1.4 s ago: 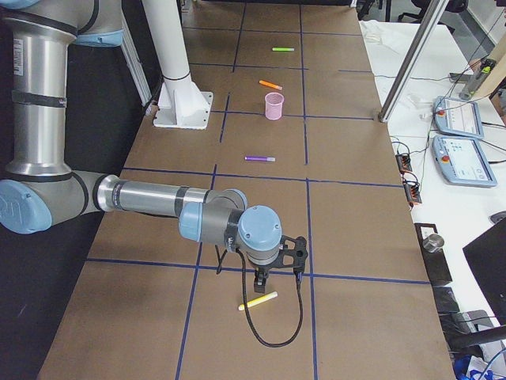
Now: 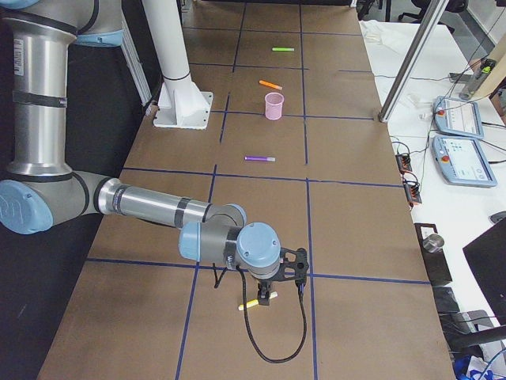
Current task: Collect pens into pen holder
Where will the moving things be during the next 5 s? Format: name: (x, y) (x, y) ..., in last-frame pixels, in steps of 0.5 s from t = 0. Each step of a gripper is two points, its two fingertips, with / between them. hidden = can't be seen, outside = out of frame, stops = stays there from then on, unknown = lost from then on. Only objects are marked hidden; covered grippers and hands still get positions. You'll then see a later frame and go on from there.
robot's left gripper: outside outside (291, 10)/(290, 16) (289, 31)/(289, 38) (289, 42)/(288, 50) (290, 45)/(290, 53) (291, 46)/(291, 54) (292, 47)/(291, 55) (292, 49)/(291, 55) (291, 52)/(291, 53) (296, 51)/(296, 52)
robot's right gripper: (269, 263)/(267, 294) (270, 263)/(268, 294) (276, 259)/(275, 290) stops

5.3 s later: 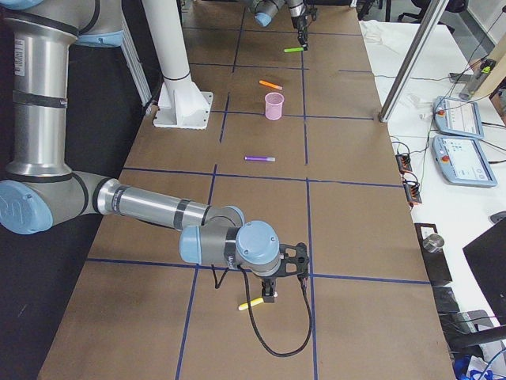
green pen: (295, 50) (288, 56) (283, 62) (283, 70) (283, 77) (288, 83) (283, 89) (278, 96) (276, 104) stops
robot's left gripper: (306, 51)/(305, 52) (307, 56)/(306, 58) (292, 54)/(291, 55) (288, 56)/(288, 56) (294, 68)/(293, 68) (298, 73)/(298, 74) (298, 78)/(297, 79) (297, 77)/(293, 81) (296, 74)/(291, 79) (296, 73)/(291, 78) (302, 63)/(296, 67)
robot's right gripper: (272, 260)/(272, 291) (265, 263)/(265, 294) (263, 264)/(263, 295) (262, 264)/(262, 295) (262, 264)/(262, 295) (262, 264)/(262, 295) (262, 264)/(262, 295) (262, 264)/(262, 295) (263, 264)/(264, 295) (264, 264)/(264, 295) (262, 273)/(263, 303)

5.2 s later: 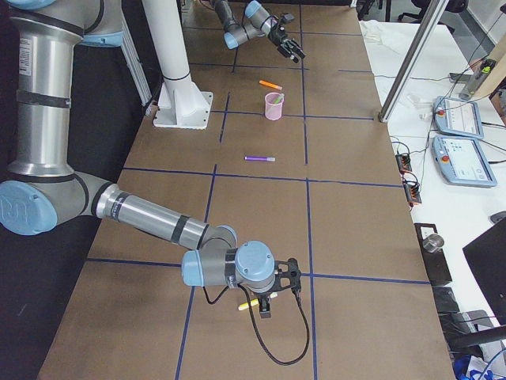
yellow pen: (258, 301) (258, 301) (258, 301) (258, 301) (258, 301) (262, 290) (268, 275) (274, 260) (288, 220) (304, 176) (302, 138)
robot's left gripper: (304, 60)/(298, 64) (298, 62)/(293, 66) (289, 60)/(285, 65) (285, 58)/(282, 64) (285, 58)/(282, 63) (285, 58)/(282, 63) (285, 58)/(282, 63) (285, 60)/(281, 65) (279, 69)/(276, 74) (280, 76)/(275, 83) (281, 79)/(276, 87)
robot's right gripper: (264, 277)/(266, 307) (266, 282)/(271, 310) (264, 283)/(270, 311) (270, 283)/(277, 309) (270, 285)/(276, 306) (270, 291)/(273, 300) (270, 292)/(271, 297) (284, 258)/(286, 262) (308, 203)/(310, 208) (321, 167)/(322, 171) (315, 128)/(316, 132)

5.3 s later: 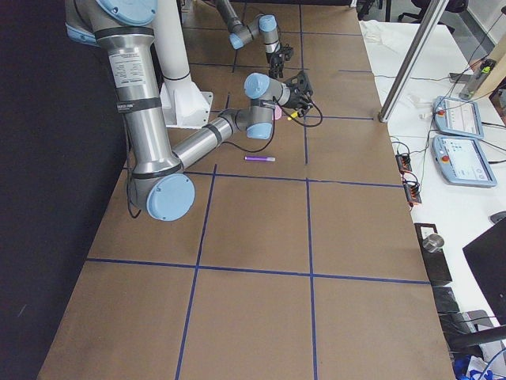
yellow pen: (296, 113) (290, 106) (284, 98) (279, 92) (277, 97) (276, 101) stops
robot's right gripper: (310, 104)/(311, 107) (296, 85)/(297, 88) (286, 76)/(287, 79) (287, 84)/(288, 86) (284, 84)/(286, 92) (279, 78)/(284, 93) (282, 83)/(287, 98) (287, 89)/(291, 105) (289, 90)/(292, 107) stops

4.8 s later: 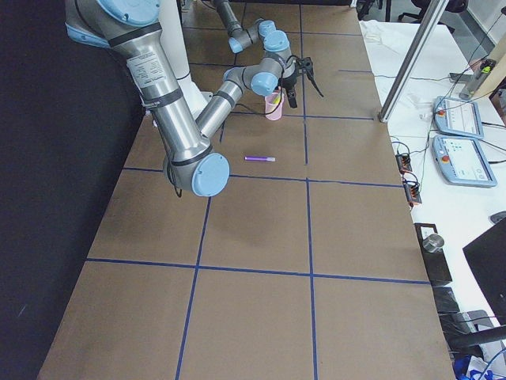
robot's left gripper: (277, 89)/(276, 91) (280, 83)/(279, 84) (285, 66)/(284, 68) (291, 56)/(289, 55) (294, 64)/(292, 64) (291, 77)/(289, 76) (293, 85)/(291, 84) (294, 88)/(293, 87) (291, 91)/(290, 90) (291, 92)/(286, 90) (293, 85)/(284, 81)
robot's right gripper: (292, 90)/(295, 107) (295, 96)/(297, 113) (294, 118)/(295, 135) (291, 134)/(290, 150) (291, 133)/(290, 149) (290, 133)/(289, 149) (290, 132)/(288, 148) (289, 132)/(288, 148) (289, 132)/(288, 148) (289, 132)/(288, 148) (285, 133)/(284, 149)

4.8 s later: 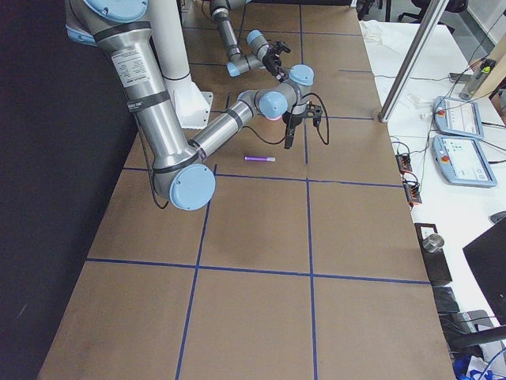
purple pen: (259, 158) (259, 158) (259, 158) (259, 158) (259, 158) (259, 158) (263, 150) (274, 126) (285, 101) (285, 95) (282, 94)
robot's left gripper: (292, 88)/(284, 84) (297, 79)/(288, 75) (302, 67)/(294, 65) (303, 65)/(295, 63) (303, 65)/(295, 63) (304, 64)/(296, 62) (304, 63)/(296, 62) (306, 57)/(300, 57) (305, 47)/(300, 49) (304, 43)/(298, 46) (303, 40)/(298, 44)
robot's right gripper: (288, 132)/(286, 148) (281, 135)/(279, 150) (275, 143)/(273, 157) (270, 150)/(268, 164) (268, 154)/(266, 166) (268, 157)/(267, 163) (268, 157)/(267, 159) (274, 137)/(274, 140) (292, 102)/(292, 105) (287, 75)/(288, 78) (283, 78)/(284, 81)

